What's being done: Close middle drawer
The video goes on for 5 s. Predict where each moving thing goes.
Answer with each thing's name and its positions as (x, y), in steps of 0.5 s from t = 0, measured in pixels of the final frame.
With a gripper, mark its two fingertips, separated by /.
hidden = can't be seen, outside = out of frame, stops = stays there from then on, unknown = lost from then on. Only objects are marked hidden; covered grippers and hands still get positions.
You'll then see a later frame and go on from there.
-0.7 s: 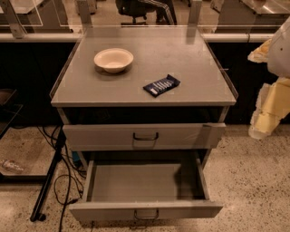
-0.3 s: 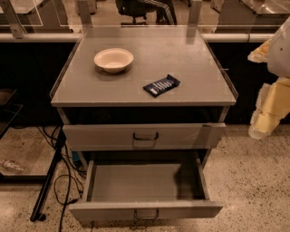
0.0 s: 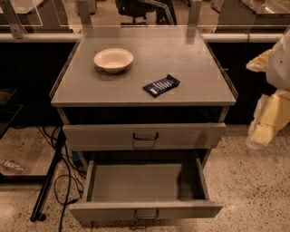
robot gripper: (247, 67)/(252, 145) (229, 106)/(232, 174) (212, 149)/(214, 183) (202, 178)/(202, 182) (197, 182)/(197, 186) (190, 191)/(190, 196) (186, 201)/(186, 206) (183, 211)/(184, 215) (179, 221)/(179, 225) (174, 222)/(174, 226) (171, 212)/(172, 216)

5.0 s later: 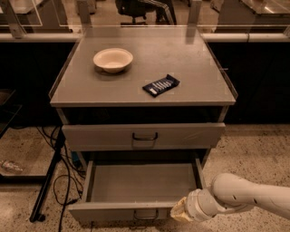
grey drawer with metal handle: (146, 188) (146, 188) (146, 184) (146, 177) (146, 172) (145, 168) stops
robot gripper: (171, 212)/(172, 216) (171, 211)/(171, 219) (174, 202)/(174, 226) (177, 197)/(176, 230) (173, 205)/(173, 224) (172, 207)/(172, 214) (173, 203)/(173, 206) (174, 201)/(174, 204) (172, 199)/(172, 202) (169, 195)/(170, 198) (168, 191)/(169, 194)

